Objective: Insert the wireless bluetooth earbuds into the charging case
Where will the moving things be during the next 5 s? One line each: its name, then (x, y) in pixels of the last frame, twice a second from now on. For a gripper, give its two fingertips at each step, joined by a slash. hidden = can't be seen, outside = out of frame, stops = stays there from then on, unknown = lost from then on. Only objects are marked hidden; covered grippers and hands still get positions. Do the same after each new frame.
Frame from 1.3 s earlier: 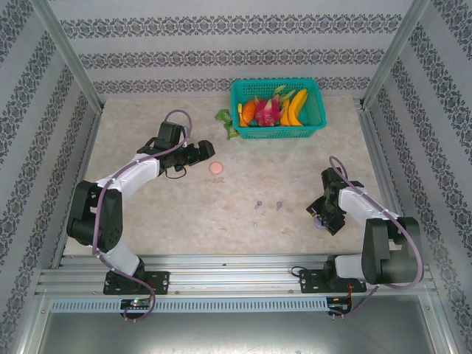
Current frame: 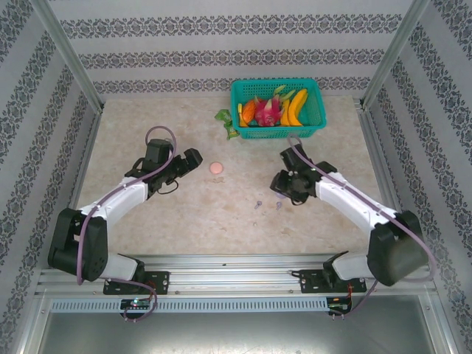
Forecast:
purple charging case: (281, 192) (264, 181) (247, 170) (233, 161) hidden hidden hidden (233, 159) (234, 153) stops
robot's left gripper: (180, 171)/(199, 159) (187, 173)/(203, 162) (216, 175)/(228, 172) (223, 170)/(232, 167) (227, 162)/(235, 160) (229, 161)/(235, 158) (232, 159)/(234, 158) (232, 160)/(234, 159) (230, 149)/(232, 149) (234, 155)/(235, 155) (234, 153)/(235, 154)
robot's right gripper: (277, 188)/(288, 193) (242, 174)/(252, 180) (233, 158)/(240, 167) (231, 155)/(237, 165) (231, 154)/(237, 164) (231, 154)/(237, 164) (232, 153)/(237, 163) (241, 140)/(250, 156) (258, 158)/(271, 163) (245, 159)/(256, 161) (239, 157)/(250, 158)

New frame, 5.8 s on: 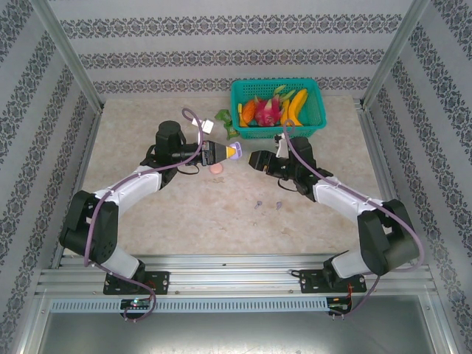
purple charging case: (235, 150) (235, 151) (235, 151) (235, 151) (235, 151) (236, 148) (244, 143) (245, 149) (240, 160) (235, 167) (234, 167)
robot's left gripper: (233, 151)/(234, 151) (233, 151)/(234, 152) (233, 152)/(234, 152) (234, 151)/(235, 152) (234, 151)/(235, 151) (233, 150)/(237, 152) (230, 139)/(239, 145) (230, 138)/(239, 147) (229, 157)/(236, 161) (229, 166)/(234, 169) (231, 168)/(235, 170)
robot's right gripper: (249, 158)/(259, 162) (249, 152)/(257, 155) (242, 152)/(249, 154) (239, 154)/(245, 156) (239, 153)/(242, 154) (240, 151)/(240, 151) (248, 146)/(249, 146) (257, 144)/(258, 144) (244, 161)/(244, 161) (242, 164)/(242, 164) (239, 165)/(239, 165)

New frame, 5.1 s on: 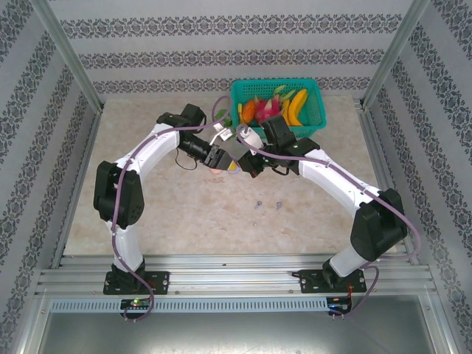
purple charging case: (234, 167) (234, 167) (232, 156) (226, 145) (219, 143) (220, 146) (221, 146) (221, 146) (220, 145) stops
robot's left gripper: (231, 168)/(235, 170) (233, 169)/(234, 170) (233, 171)/(234, 171) (225, 140)/(228, 143) (217, 151)/(221, 154) (221, 150)/(225, 154) (222, 150)/(225, 154) (222, 150)/(225, 154) (222, 150)/(225, 154) (220, 149)/(224, 152) (219, 147)/(223, 150)
robot's right gripper: (239, 164)/(239, 164) (240, 164)/(240, 164) (248, 160)/(259, 153) (265, 164)/(280, 165) (259, 185)/(274, 190) (257, 194)/(272, 201) (256, 200)/(268, 206) (254, 200)/(264, 206) (258, 204)/(263, 206) (252, 201)/(257, 202) (247, 200)/(259, 201)

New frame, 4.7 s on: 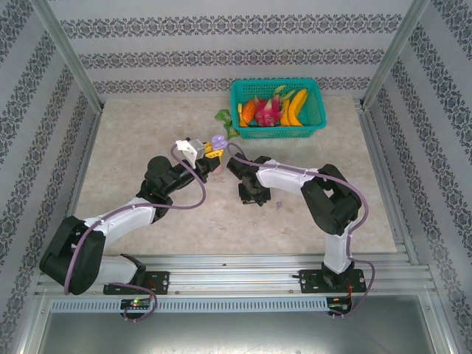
purple charging case: (218, 142) (219, 143) (221, 144) (221, 144) (221, 144) (221, 144) (221, 144) (221, 144) (221, 145) (225, 150) (238, 149)
robot's left gripper: (219, 147)/(223, 151) (220, 147)/(223, 151) (221, 148)/(224, 152) (221, 148)/(224, 152) (221, 148)/(224, 152) (221, 148)/(224, 152) (221, 148)/(224, 152) (221, 148)/(224, 152) (222, 149)/(225, 152) (225, 154)/(228, 158) (238, 153)/(240, 158)
robot's right gripper: (250, 201)/(258, 201) (246, 199)/(258, 202) (248, 199)/(258, 202) (250, 198)/(258, 201) (251, 199)/(259, 200) (250, 199)/(258, 200) (251, 199)/(257, 201) (252, 200)/(255, 201) (257, 189)/(261, 190) (271, 159)/(275, 160) (263, 132)/(267, 133)

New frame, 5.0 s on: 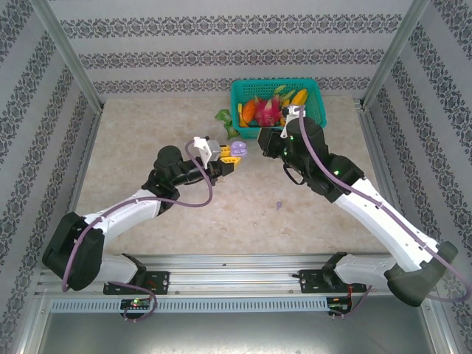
robot's left gripper: (238, 153)/(240, 158) (245, 150)/(247, 155) (247, 147)/(249, 152) (248, 148)/(250, 153) (248, 148)/(250, 153) (248, 149)/(250, 154) (247, 148)/(249, 153) (247, 146)/(249, 151) (244, 151)/(246, 156) (240, 152)/(242, 157) (239, 152)/(242, 157)
robot's right gripper: (263, 132)/(267, 133) (252, 132)/(257, 131) (248, 137)/(252, 136) (247, 138)/(251, 137) (247, 140)/(250, 139) (247, 140)/(250, 139) (243, 143)/(247, 142) (237, 144)/(250, 139) (281, 133)/(295, 139) (284, 194)/(297, 200) (276, 202)/(286, 205)

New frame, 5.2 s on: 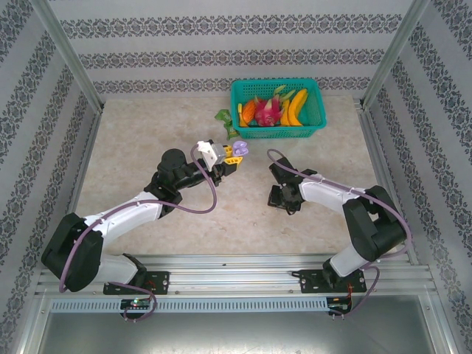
robot's right gripper: (274, 203)/(284, 206) (275, 205)/(283, 207) (275, 205)/(282, 206) (276, 205)/(282, 206) (277, 203)/(281, 203) (277, 192)/(281, 192) (275, 198)/(279, 197) (270, 203)/(276, 202) (266, 196)/(279, 196) (266, 200)/(277, 200) (267, 204)/(277, 204)

